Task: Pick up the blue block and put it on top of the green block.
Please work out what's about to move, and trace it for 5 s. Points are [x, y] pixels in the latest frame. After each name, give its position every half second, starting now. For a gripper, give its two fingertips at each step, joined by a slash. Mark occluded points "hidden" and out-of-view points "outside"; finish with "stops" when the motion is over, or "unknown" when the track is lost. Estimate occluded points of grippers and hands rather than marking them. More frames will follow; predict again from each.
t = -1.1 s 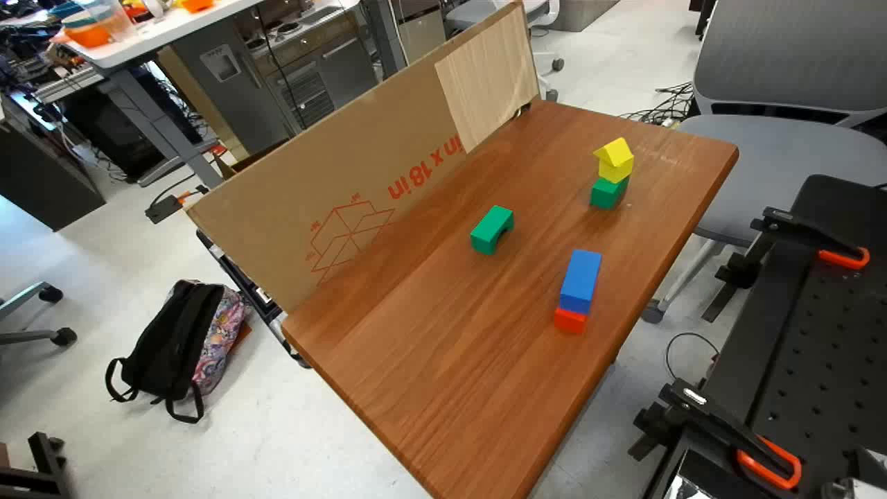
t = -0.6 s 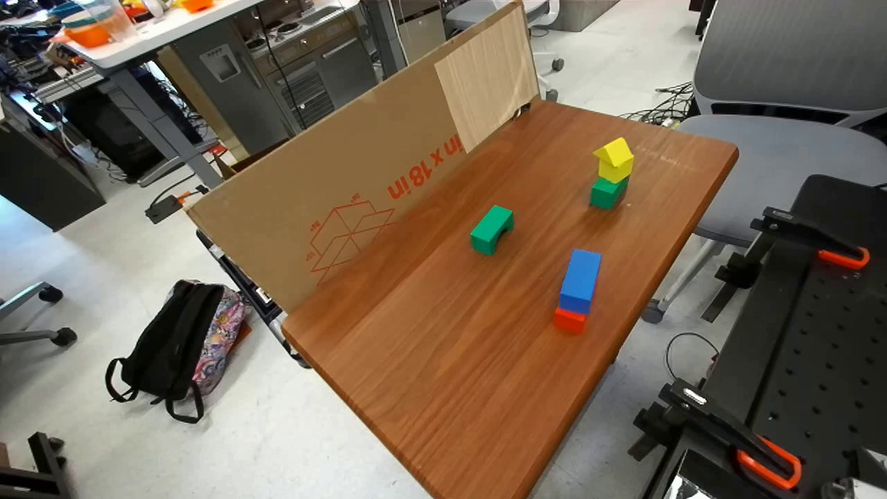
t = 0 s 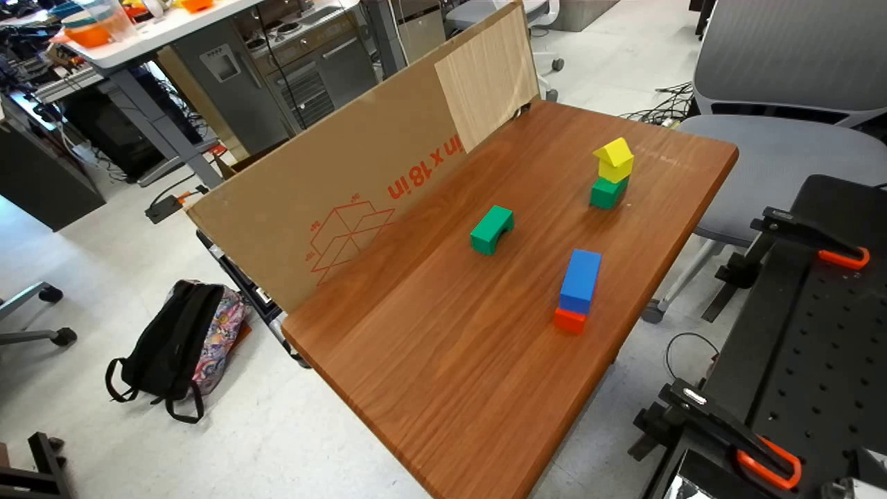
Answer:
blue rectangular block: [581, 281] [581, 281] [581, 281] [581, 281] [581, 281] [581, 281] [581, 281] [581, 281] [580, 281] [565, 259] [530, 216]
gripper: outside outside [624, 114]/[589, 174] [608, 201]/[587, 267] [604, 234]/[591, 306] [592, 234]/[585, 308] [581, 240]/[568, 312] [582, 240]/[566, 309] [580, 255]/[569, 304] [571, 246]/[559, 293] [532, 182]/[511, 222]

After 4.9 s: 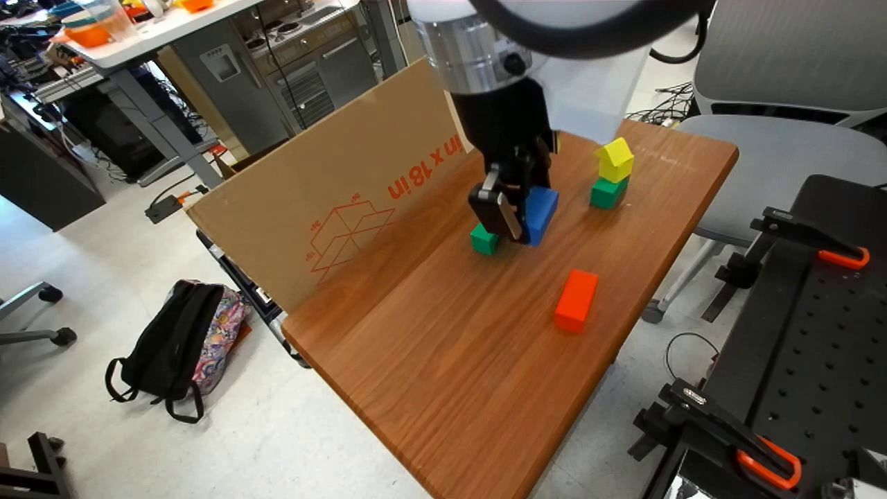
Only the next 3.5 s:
blue rectangular block: [535, 216] [515, 214] [495, 212] [480, 211] [482, 212] [486, 213] stops
gripper: [540, 196]/[521, 238] [518, 179]/[492, 213] [497, 193]/[470, 225] [492, 198]/[464, 229] [492, 197]/[465, 228] [498, 198]/[470, 230] [506, 196]/[474, 234] [501, 171]/[461, 218]

